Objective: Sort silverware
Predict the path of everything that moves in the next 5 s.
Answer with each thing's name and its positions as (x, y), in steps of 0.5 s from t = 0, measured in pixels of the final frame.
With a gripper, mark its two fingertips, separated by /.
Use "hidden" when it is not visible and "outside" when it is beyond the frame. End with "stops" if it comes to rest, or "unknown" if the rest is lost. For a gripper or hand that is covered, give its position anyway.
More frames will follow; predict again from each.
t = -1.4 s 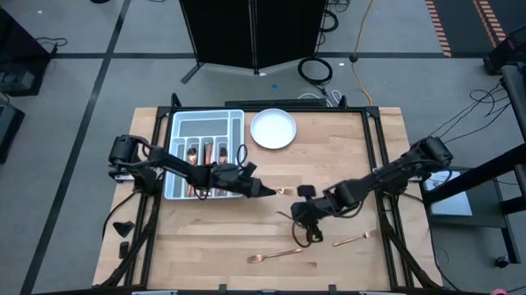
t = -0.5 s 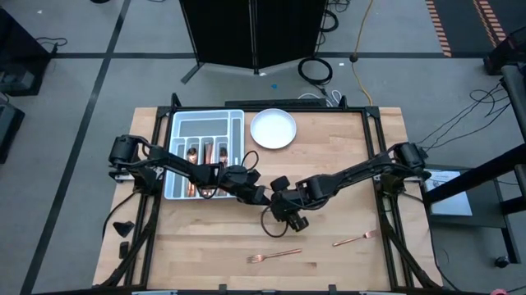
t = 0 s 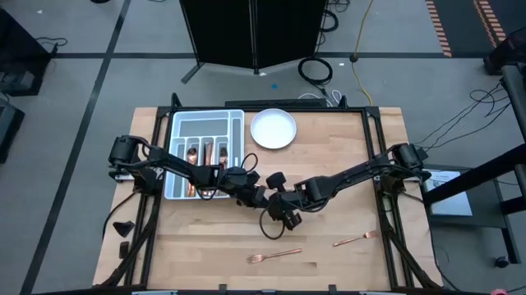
copper spoon: (270, 202) (265, 193) (261, 185) (238, 176) (204, 169) (192, 167) stops
robot's left gripper: (269, 207)/(272, 206) (270, 208)/(270, 208) (271, 200)/(271, 200) (235, 165)/(235, 165) (183, 155)/(183, 155) (191, 164)/(191, 164) (191, 168)/(191, 168) (187, 166)/(193, 165) (194, 156)/(202, 158) (246, 167)/(249, 175) (277, 180)/(277, 189)
robot's right gripper: (272, 201)/(272, 201) (271, 203)/(271, 203) (275, 198)/(273, 192) (299, 200)/(297, 191) (301, 202)/(300, 193) (301, 203)/(300, 194) (300, 204)/(299, 195) (300, 204)/(299, 195) (300, 204)/(299, 195) (306, 213)/(305, 205) (308, 213)/(307, 205)

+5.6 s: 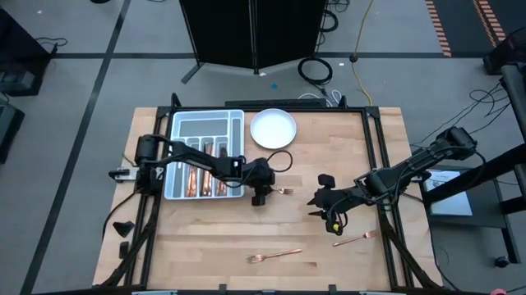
copper fork: (271, 188) (271, 190) (272, 179) (272, 168) (249, 158) (225, 162) (222, 165) (223, 169) stops
robot's left gripper: (273, 182)/(273, 190) (272, 186)/(271, 192) (276, 186)/(276, 186) (279, 167)/(279, 167) (256, 150)/(256, 150) (221, 152)/(221, 152) (220, 160)/(220, 160) (223, 167)/(223, 167) (222, 164)/(223, 164) (224, 161)/(229, 161) (253, 185)/(256, 191)

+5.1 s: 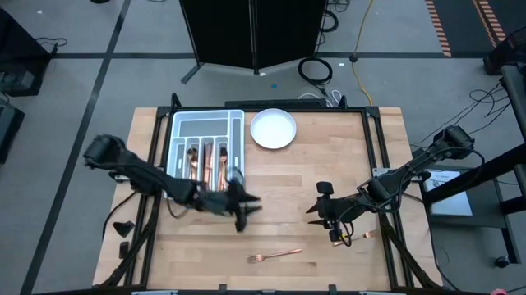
large copper fork: (274, 256) (274, 256) (274, 256) (274, 254) (273, 250) (271, 244) (242, 212) (229, 190) (223, 173) stops
robot's left gripper: (259, 197)/(262, 204) (279, 245)/(279, 254) (275, 251)/(275, 259) (270, 249)/(270, 257) (271, 250)/(271, 251) (267, 242)/(267, 242) (236, 208)/(236, 208) (223, 184)/(223, 184) (213, 159)/(213, 159) (213, 157)/(213, 157) (216, 161)/(216, 161)
robot's right gripper: (308, 222)/(306, 213) (308, 222)/(307, 213) (308, 222)/(307, 213) (308, 222)/(307, 213) (307, 222)/(306, 214) (307, 222)/(306, 214) (306, 221)/(305, 212) (301, 208)/(301, 199) (296, 185)/(297, 177) stops

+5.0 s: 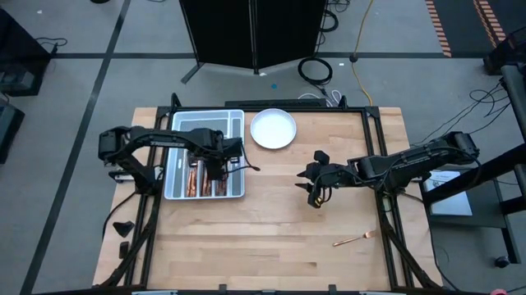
copper fork: (356, 238) (356, 238) (356, 238) (356, 238) (356, 238) (356, 238) (356, 238) (355, 238) (335, 228) (311, 217) (299, 211)
robot's left gripper: (216, 161)/(216, 161) (226, 161)/(224, 162) (228, 158)/(222, 161) (241, 182)/(239, 188) (283, 218)/(281, 226) (298, 206)/(298, 214) (299, 205)/(300, 212) (299, 205)/(300, 212) (299, 200)/(301, 202) (295, 207)/(298, 207) (293, 208)/(296, 208)
robot's right gripper: (295, 183)/(297, 176) (296, 184)/(297, 176) (296, 185)/(297, 177) (301, 208)/(300, 200) (345, 230)/(344, 222) (358, 239)/(357, 231) (359, 244)/(358, 236) (358, 238)/(358, 238) (334, 229)/(334, 229) (309, 212)/(309, 212) (301, 207)/(301, 207)

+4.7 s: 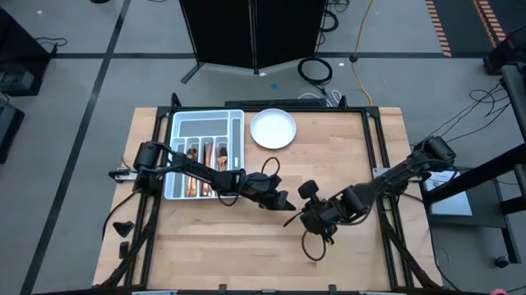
copper fork: (301, 212) (298, 210) (295, 208) (292, 207) (291, 207) (292, 206) (289, 197) (267, 177) (241, 169) (230, 170) (227, 170)
robot's left gripper: (292, 209)/(295, 209) (293, 208)/(296, 208) (293, 209)/(296, 210) (293, 210)/(296, 211) (294, 212)/(294, 212) (294, 210)/(294, 210) (294, 202)/(294, 202) (274, 176)/(274, 176) (251, 168)/(251, 168) (233, 166)/(233, 166) (225, 167)/(225, 167)
robot's right gripper: (303, 209)/(303, 209) (299, 207)/(299, 207) (297, 203)/(297, 203) (296, 203)/(296, 203) (295, 204)/(295, 204) (295, 204)/(294, 203) (298, 206)/(294, 198) (315, 204)/(312, 194) (315, 211)/(312, 202) (316, 215)/(312, 205) (315, 222)/(311, 212)

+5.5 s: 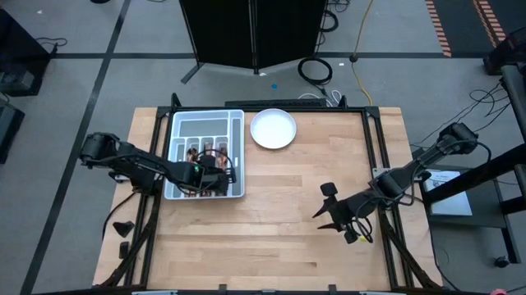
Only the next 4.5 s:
robot's left gripper: (225, 173)/(225, 173) (224, 172)/(227, 171) (221, 157)/(229, 158) (240, 163)/(245, 172) (245, 170)/(248, 182) (212, 160)/(213, 170) (204, 158)/(204, 168) (204, 159)/(205, 168) stops
robot's right gripper: (317, 228)/(313, 218) (317, 227)/(313, 218) (314, 226)/(310, 216) (292, 208)/(291, 199) (287, 193)/(287, 184) (307, 186)/(305, 178) (313, 178)/(312, 171) (317, 183)/(316, 176) (321, 181)/(321, 173) (324, 182)/(324, 174)

